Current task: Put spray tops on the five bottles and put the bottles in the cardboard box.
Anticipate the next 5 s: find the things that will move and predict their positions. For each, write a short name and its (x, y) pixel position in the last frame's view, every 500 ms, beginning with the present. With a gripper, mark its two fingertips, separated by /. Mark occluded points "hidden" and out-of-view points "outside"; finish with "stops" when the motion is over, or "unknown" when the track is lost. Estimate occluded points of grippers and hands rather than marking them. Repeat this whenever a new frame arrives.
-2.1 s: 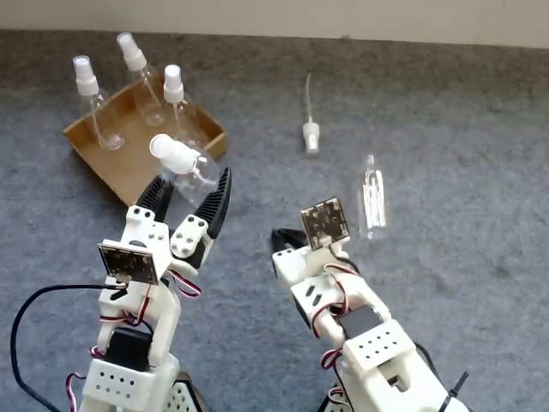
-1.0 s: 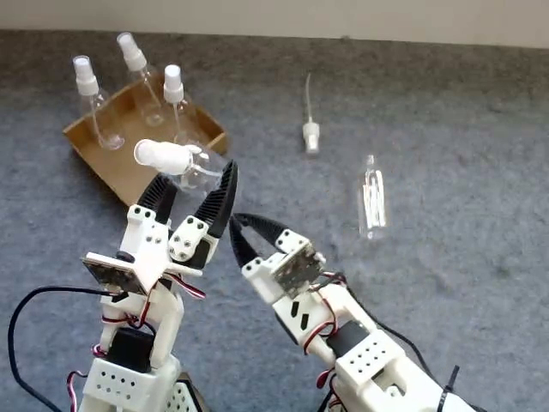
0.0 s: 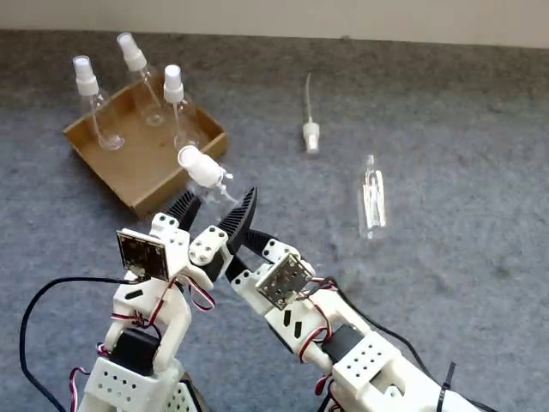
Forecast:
clear spray bottle with white top: (208, 180) (210, 183) (207, 190) (203, 197) (156, 184) (113, 164) (102, 136) (107, 116) (123, 110) (135, 118) (137, 123)
left gripper: (197, 189)/(256, 187) (199, 193)/(256, 192) (196, 198)/(253, 197) (193, 203)/(250, 203) (143, 194)/(201, 182) (97, 174)/(158, 154) (84, 146)/(140, 131) (91, 128)/(140, 117) (107, 122)/(153, 114) (117, 126)/(160, 118) (119, 128)/(162, 120)
right gripper: (218, 231)/(222, 227) (216, 233)/(220, 229) (215, 234)/(219, 230) (214, 234)/(218, 230) (216, 238)/(220, 234) (221, 242)/(224, 238) (230, 237)/(234, 233) (237, 232)/(241, 228) stops

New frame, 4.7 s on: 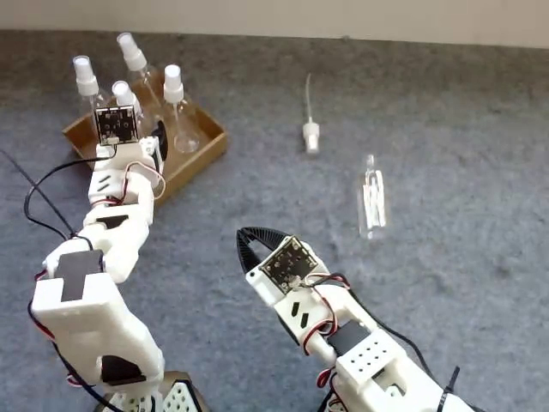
clear spray bottle with white top: (180, 109) (180, 109) (188, 105) (190, 103) (190, 103) (186, 109) stops
left gripper: (119, 128)/(161, 120) (119, 128)/(162, 120) (122, 131)/(173, 126) (123, 131)/(177, 128) (123, 131)/(177, 128) (122, 140)/(177, 138) (116, 138)/(174, 135) (109, 147)/(174, 148) (107, 170)/(182, 175) (136, 195)/(219, 207) (178, 208)/(261, 228)
right gripper: (237, 232)/(241, 228) (237, 232)/(241, 228) (237, 232)/(241, 228) (237, 232)/(241, 228) (237, 232)/(241, 228) (237, 232)/(241, 228) (238, 231)/(242, 228) (247, 226)/(251, 223) (278, 215)/(283, 212) (358, 203)/(363, 201) (438, 206)/(443, 206)

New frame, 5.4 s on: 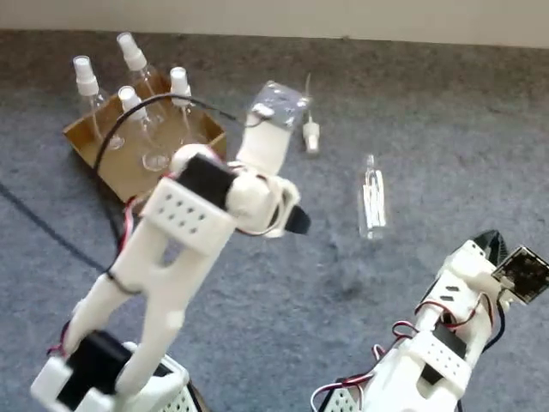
clear bottle without top: (371, 198) (371, 198) (371, 198) (371, 198) (371, 198) hidden (345, 185) (321, 152) (311, 157) (256, 191) (217, 227)
left gripper: (238, 199)/(309, 228) (307, 207)/(353, 239) (337, 206)/(383, 232) (347, 207)/(392, 231) (352, 208)/(396, 230) (347, 204)/(387, 224) (328, 190)/(362, 212) (300, 161)/(333, 182) (279, 171)/(314, 194) (223, 204)/(256, 230) (188, 235)/(216, 261)
right gripper: (493, 230)/(498, 232) (531, 259)/(536, 262) (522, 293)/(528, 296) (519, 301)/(524, 304) stops

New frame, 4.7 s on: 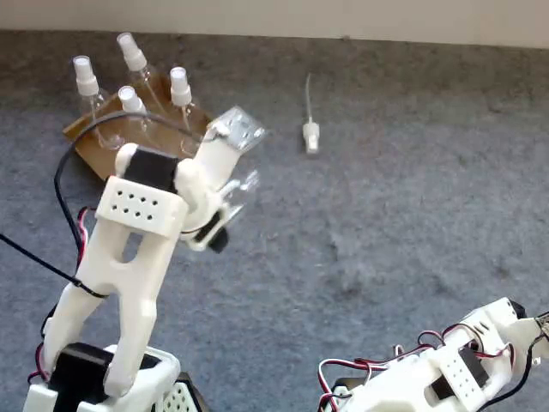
clear bottle without top: (222, 211) (214, 237) (214, 246) (214, 251) (215, 253) (216, 254) (217, 248) (218, 238) (218, 232) (217, 243) (217, 247)
left gripper: (191, 223)/(221, 250) (186, 242)/(213, 268) (189, 244)/(217, 276) (187, 237)/(219, 271) (204, 224)/(237, 260) (211, 228)/(241, 268) (212, 229)/(237, 268) (212, 220)/(236, 257) (213, 217)/(234, 250) (214, 231)/(232, 266) (214, 233)/(236, 276)

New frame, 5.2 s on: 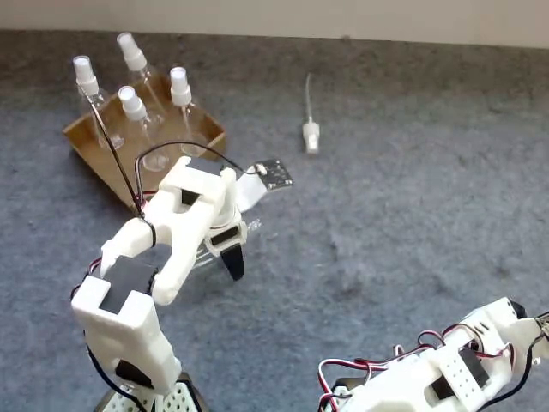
clear bottle without top: (217, 247) (217, 247) (219, 224) (220, 207) hidden (185, 206) (198, 203) (203, 204) (204, 210) (211, 216) (216, 219)
left gripper: (214, 233)/(238, 280) (214, 233)/(234, 274) (213, 213)/(233, 249) (200, 202)/(227, 238) (174, 209)/(214, 246) (166, 197)/(213, 221) (173, 192)/(225, 212) (179, 198)/(234, 203) (182, 208)/(236, 207) (189, 215)/(243, 214) (194, 216)/(249, 216)
right gripper: (516, 303)/(522, 306) (516, 303)/(522, 306) (516, 303)/(522, 306) (516, 303)/(522, 306) (516, 303)/(522, 306) (516, 303)/(522, 306) (511, 296)/(516, 300) (484, 282)/(489, 284) (434, 257)/(441, 258) (409, 232)/(419, 231) (389, 189)/(407, 187)

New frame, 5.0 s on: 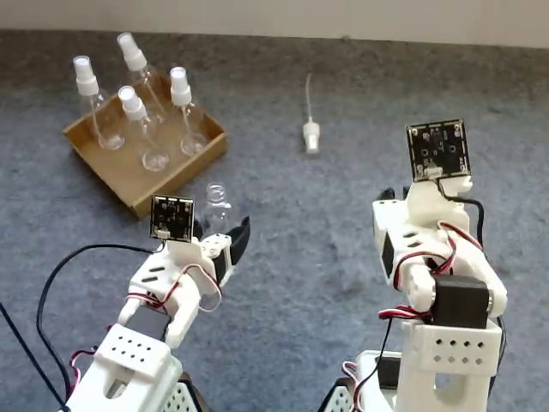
clear bottle without top: (216, 219) (211, 216) (207, 215) stops
white spray top with tube: (311, 120) (311, 120) hidden hidden hidden (301, 111) (301, 111) (301, 111) hidden (305, 113) (314, 111)
left gripper: (194, 216)/(249, 216) (189, 215)/(243, 214) (186, 214)/(239, 212) stops
right gripper: (389, 189)/(407, 187) (357, 165)/(383, 160) (324, 154)/(351, 147) (305, 147)/(333, 140) (310, 145)/(337, 139) (319, 136)/(347, 130) (316, 127)/(346, 124) (299, 134)/(330, 135) (287, 137)/(318, 137) (302, 137)/(315, 136) (314, 132)/(326, 129)

